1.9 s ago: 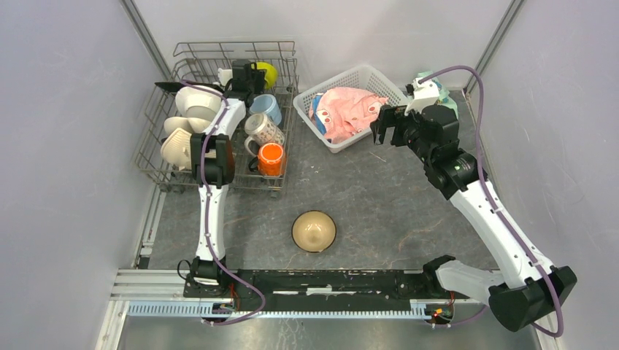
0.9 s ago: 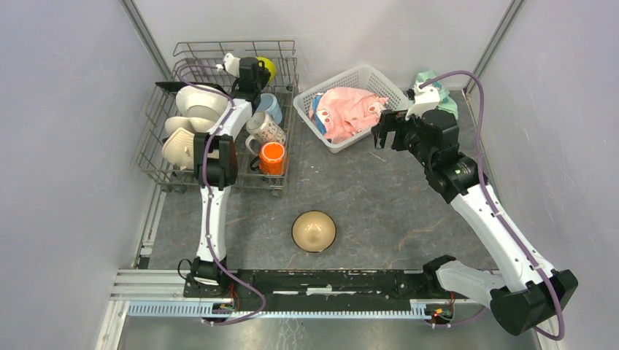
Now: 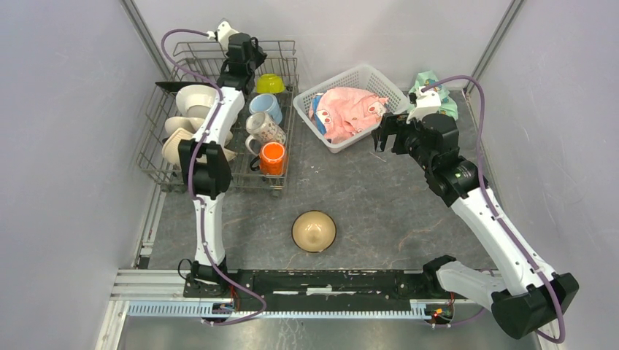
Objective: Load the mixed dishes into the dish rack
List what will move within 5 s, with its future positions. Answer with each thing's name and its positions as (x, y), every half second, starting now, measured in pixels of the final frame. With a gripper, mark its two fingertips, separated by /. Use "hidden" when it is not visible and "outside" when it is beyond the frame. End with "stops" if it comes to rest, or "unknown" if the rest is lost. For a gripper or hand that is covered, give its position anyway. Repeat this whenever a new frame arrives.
tan bowl: (313, 231) (313, 231) (313, 231) (313, 231) (313, 231) (313, 231) (313, 231) (313, 231) (313, 231) (313, 228) (313, 216)
left gripper: (265, 54)/(257, 68) (268, 66)/(262, 77) (271, 76)/(266, 86) (280, 80)/(272, 89) (288, 84)/(278, 92) (295, 100)/(282, 105) (278, 145)/(268, 147) (278, 156)/(266, 158) (280, 154)/(269, 159) (284, 155)/(272, 163) (289, 157)/(275, 169)
right gripper: (375, 149)/(383, 152) (376, 151)/(384, 154) (378, 155)/(386, 158) (380, 165)/(389, 169) (383, 175)/(392, 179) (383, 187)/(394, 192) (356, 200)/(369, 207) (330, 217)/(341, 221) (326, 221)/(335, 225) (325, 218)/(332, 222) (328, 205)/(334, 208)

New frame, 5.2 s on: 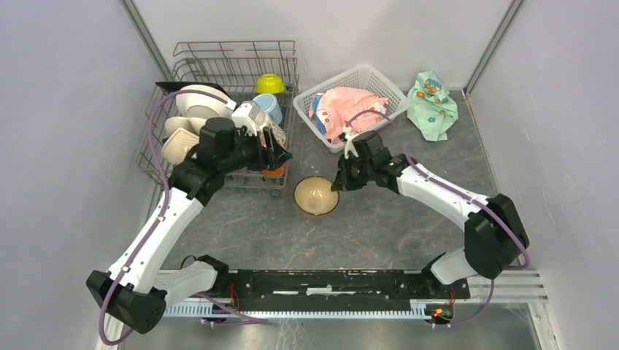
tan bowl: (316, 195) (316, 189) (318, 187) (322, 187) (325, 186) (328, 183) (332, 186) (335, 195) (334, 198) (319, 185) (306, 166)
left gripper: (292, 156)/(277, 169) (308, 159)/(306, 177) (318, 174)/(318, 190) (324, 195)/(322, 205) (328, 201)/(325, 208) (333, 196)/(329, 203) (335, 198)/(332, 205) (337, 206)/(334, 214) (340, 210)/(334, 219) (331, 194)/(326, 202) (325, 172)/(320, 178)
right gripper: (333, 188)/(339, 189) (331, 183)/(337, 185) (334, 180)/(340, 183) (339, 179)/(345, 182) (342, 178)/(347, 181) (345, 175)/(350, 178) (348, 178)/(353, 181) (350, 187)/(356, 190) (352, 192)/(358, 195) (349, 180)/(362, 185) (347, 170)/(366, 176)

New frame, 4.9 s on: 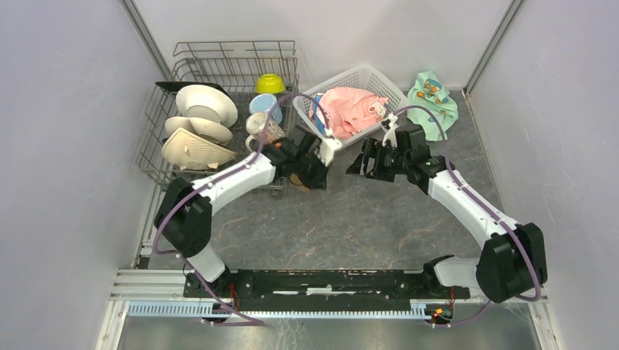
tan bowl: (306, 174) (304, 131) (286, 89) (276, 78) (271, 72) (270, 72) (270, 75) (264, 78) (260, 80) (264, 77) (269, 74)
left gripper: (324, 182)/(320, 189) (320, 126)/(314, 131) (294, 71)/(289, 77) (279, 61)/(274, 68) (272, 55)/(266, 65) (270, 55)/(263, 66) (271, 59)/(263, 69) (266, 61)/(258, 70) (262, 63)/(255, 71) (262, 60)/(256, 69) (264, 57)/(258, 67)
right gripper: (347, 171)/(366, 177) (346, 157)/(365, 166) (341, 134)/(361, 148) (345, 136)/(365, 151) (350, 136)/(368, 152) (353, 137)/(371, 153) (355, 137)/(373, 155) stops

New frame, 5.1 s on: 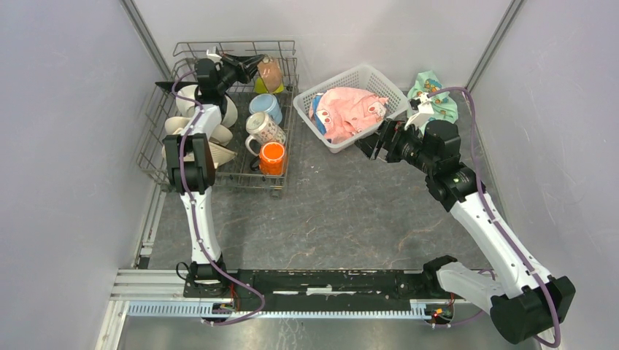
tan bowl: (270, 73) (269, 77) (263, 77) (261, 73) (259, 66) (262, 72) (265, 83) (266, 87) (267, 89) (270, 100) (271, 95)
left gripper: (264, 56)/(258, 67) (263, 60)/(257, 70) (258, 61)/(252, 70) (255, 57)/(250, 65) (251, 51)/(246, 59) (253, 57)/(249, 65) (256, 66)/(252, 75) (258, 71)/(254, 79) (258, 75)/(254, 82) (262, 87)/(258, 94) (263, 80)/(259, 88)
right gripper: (355, 142)/(373, 160) (356, 143)/(374, 160) (357, 144)/(375, 160) (347, 125)/(364, 141) (329, 93)/(344, 107) (304, 80)/(319, 95) (277, 74)/(292, 89) (271, 74)/(286, 90) (272, 75)/(287, 92) (275, 87)/(292, 102) (278, 87)/(280, 106)

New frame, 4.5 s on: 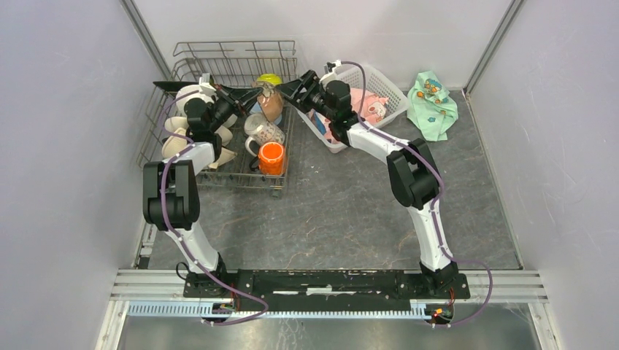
tan bowl: (270, 102) (271, 94) (272, 87) (269, 91) (265, 95) (262, 99) (259, 97) (258, 89) (261, 87) (263, 84) (250, 81)
left gripper: (262, 88)/(258, 95) (263, 80)/(259, 87) (264, 72)/(260, 79) (264, 78)/(260, 86) (264, 85)/(259, 93) (263, 92)/(259, 100) (263, 93)/(258, 101) (262, 87)/(257, 95) (260, 91)/(254, 100) (258, 93)/(250, 103) (256, 86)/(246, 93)
right gripper: (276, 88)/(292, 102) (279, 87)/(279, 106) (281, 85)/(266, 109) (280, 90)/(264, 113) (279, 95)/(262, 116) (278, 99)/(260, 120) (277, 99)/(258, 118) (276, 93)/(256, 110) (278, 85)/(267, 103) (284, 74)/(287, 96) (305, 84)/(296, 104)

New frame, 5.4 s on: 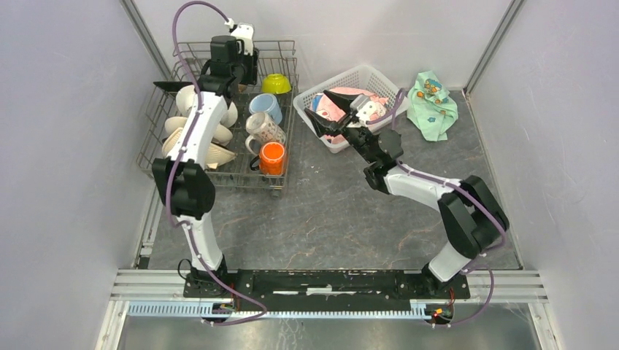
tan bowl: (238, 77) hidden (228, 77) hidden hidden hidden (222, 85) (224, 85) (231, 87) (233, 89) (235, 90)
yellow-green bowl: (276, 84) (276, 84) (276, 84) (276, 84) (276, 84) (279, 86) (288, 90) (290, 92) (295, 96) (297, 98) (299, 100)
wire dish rack: (221, 116) (221, 116) (221, 116) (221, 116) (221, 116) (225, 118) (234, 124) (235, 125) (237, 128) stops
white plastic basket: (351, 106) (351, 106) (351, 106) (351, 106) (351, 106) (355, 107) (363, 108) (365, 109) (370, 111) stops
pink cloth: (348, 111) (348, 111) (348, 111) (348, 111) (348, 111) (352, 112) (361, 113) (363, 115) (368, 117) stops
orange mug: (270, 159) (270, 159) (270, 159) (270, 159) (270, 159) (274, 161) (282, 167) (282, 169) (282, 175) (282, 178) (282, 181)
patterned white mug: (263, 131) (263, 131) (263, 131) (263, 131) (263, 131) (267, 133) (276, 138) (277, 140) (278, 144) (278, 147) (279, 150)
light blue cup: (265, 108) (265, 108) (265, 108) (265, 108) (265, 108) (268, 110) (277, 115) (278, 117) (282, 120) stops
large white dish: (206, 105) (206, 105) (206, 105) (206, 105) (206, 105) (210, 107) (219, 111) (220, 113) (224, 115) stops
white plate: (198, 131) (198, 131) (198, 131) (198, 131) (198, 131) (202, 133) (210, 137) (211, 139) (213, 140) stops
cream ribbed dish: (195, 151) (195, 151) (195, 151) (195, 151) (195, 151) (199, 153) (208, 157) (209, 157) (210, 160) stops
left gripper: (254, 79)/(243, 83) (252, 86)/(241, 86) (238, 83)/(228, 77) (238, 76)/(227, 70) (247, 66)/(236, 65) (247, 61)/(234, 64) (231, 62)/(218, 70) (224, 55)/(213, 72) (225, 66)/(216, 85) (231, 66)/(221, 87) (237, 67)/(225, 88)
right gripper: (324, 92)/(305, 110) (328, 104)/(307, 125) (324, 109)/(305, 133) (313, 114)/(300, 135) (297, 118)/(293, 134) (290, 123)/(293, 135) (298, 129)/(301, 140) (298, 132)/(302, 143) (301, 139)/(305, 150) (301, 142)/(305, 154) (301, 145)/(306, 157)

